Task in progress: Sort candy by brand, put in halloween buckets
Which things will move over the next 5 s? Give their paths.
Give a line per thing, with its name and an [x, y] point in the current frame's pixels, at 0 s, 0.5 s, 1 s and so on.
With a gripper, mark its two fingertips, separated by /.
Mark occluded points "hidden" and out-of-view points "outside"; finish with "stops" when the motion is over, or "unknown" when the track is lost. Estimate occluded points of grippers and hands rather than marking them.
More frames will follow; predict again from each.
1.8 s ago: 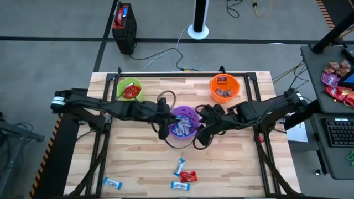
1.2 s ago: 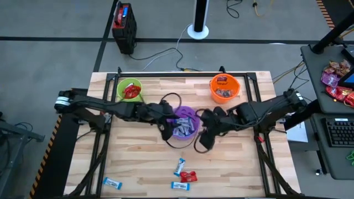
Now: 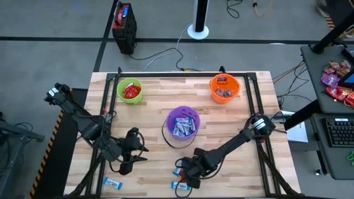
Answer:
red candy bar: [186, 174] [182, 167] [167, 142] [161, 134] [164, 123] hidden hidden [129, 94] stops
blue and white candy bar: [179, 168] [176, 158] [176, 158] [176, 158] [176, 158] [176, 158] [176, 158] [176, 158] [176, 158] [175, 156] [175, 154]
robot's left gripper: [148, 152]/[147, 160] [149, 149]/[149, 157] [159, 141]/[158, 149] [166, 131]/[166, 139] [168, 121]/[168, 122] [140, 88]/[140, 88] [126, 82]/[127, 83] [135, 91]/[139, 93] [142, 111]/[144, 115] [147, 126]/[149, 131] [149, 130]/[151, 135]
robot's right gripper: [192, 173]/[193, 167] [190, 170]/[190, 170] [175, 145]/[175, 145] [170, 138]/[170, 137] [172, 127]/[172, 126] [184, 109]/[188, 102] [186, 111]/[190, 105] [194, 135]/[198, 130] [187, 163]/[192, 157] [179, 162]/[183, 157] [176, 160]/[181, 155]

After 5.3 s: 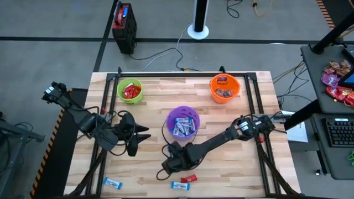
blue and white candy bar: hidden hidden hidden hidden [176, 153] [177, 132] [178, 126] [177, 128] [177, 128] [177, 127] [180, 127]
blue and white candy bar: [112, 183] [112, 183] [112, 183] [112, 183] [112, 183] [112, 183] hidden hidden hidden hidden [174, 112]
robot's left gripper: [149, 130]/[151, 135] [149, 130]/[151, 135] [149, 129]/[151, 135] [149, 129]/[151, 135] [140, 155]/[139, 161] [127, 177]/[124, 184] [112, 185]/[110, 192] [115, 181]/[112, 187] [117, 179]/[115, 183] [127, 170]/[127, 170] [172, 115]/[172, 115]
robot's right gripper: [172, 158]/[177, 154] [171, 155]/[178, 151] [172, 158]/[177, 153] [176, 159]/[177, 158] [178, 168]/[179, 167] [183, 130]/[184, 129] [184, 125]/[188, 120] [183, 128]/[188, 122] [183, 128]/[188, 122] [186, 128]/[190, 122] [197, 121]/[202, 114]

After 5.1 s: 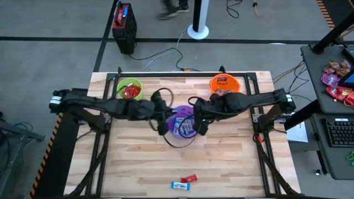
red candy bar: [189, 179] [189, 179] [189, 179] [189, 179] [189, 179] hidden hidden [174, 144] [164, 119] [159, 108] [154, 96]
blue and white candy bar: [174, 112] [186, 122] [188, 125] [188, 125] [188, 125] [188, 125] [188, 125] hidden [188, 125] stops
robot's left gripper: [176, 112]/[176, 113] [184, 115]/[185, 118] [174, 119]/[175, 125] [153, 144]/[153, 150] [138, 145]/[137, 152] [131, 136]/[129, 143] [133, 138]/[132, 145] [137, 131]/[138, 138] [155, 115]/[156, 122] [163, 110]/[165, 116] [158, 95]/[159, 97]
robot's right gripper: [198, 119]/[202, 112] [201, 114]/[205, 107] [207, 138]/[209, 130] [202, 175]/[201, 167] [192, 183]/[191, 174] [190, 183]/[190, 176] [191, 178]/[191, 178] [177, 143]/[177, 142] [165, 118]/[165, 117] [164, 116]/[164, 115] [167, 106]/[169, 100]

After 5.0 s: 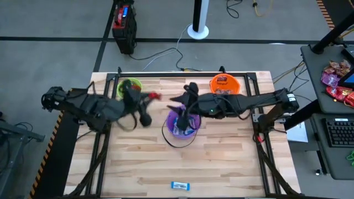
red candy bar: [154, 96] [134, 86] [128, 93] stops
blue and white candy bar: [180, 186] [180, 186] [180, 186] [180, 186] [180, 186] [180, 186] [180, 184] [179, 181] [178, 179] [175, 171] [175, 161]
robot's left gripper: [158, 95]/[159, 97] [127, 87]/[128, 88] [128, 81]/[129, 83] [128, 84]/[132, 87] [138, 102]/[141, 107] [142, 128]/[143, 135] [145, 132]/[146, 139] [145, 132]/[147, 139] [145, 131]/[147, 137] [145, 131]/[147, 138] [145, 127]/[147, 134]
robot's right gripper: [167, 106]/[169, 100] [177, 105]/[180, 98] [177, 108]/[181, 101] [182, 122]/[185, 116] [189, 169]/[191, 161] [183, 188]/[184, 181] [184, 190]/[184, 183] [187, 182]/[187, 177] [186, 177]/[186, 177] [182, 172]/[182, 172] [183, 141]/[183, 141]

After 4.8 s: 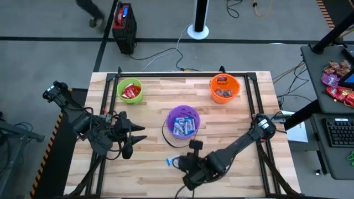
blue and white candy bar: [175, 161] hidden hidden [182, 124] stops
robot's left gripper: [145, 129]/[147, 136] [145, 126]/[146, 133] [151, 121]/[153, 129] [154, 99]/[154, 107] [123, 93]/[123, 100] [137, 100]/[138, 105] [139, 107]/[140, 113] stops
robot's right gripper: [184, 158]/[184, 158] [185, 123]/[185, 122] [173, 119]/[175, 112] [185, 103]/[186, 99] [211, 97]/[211, 97] [229, 98]/[229, 98] [223, 105]/[223, 105] stops

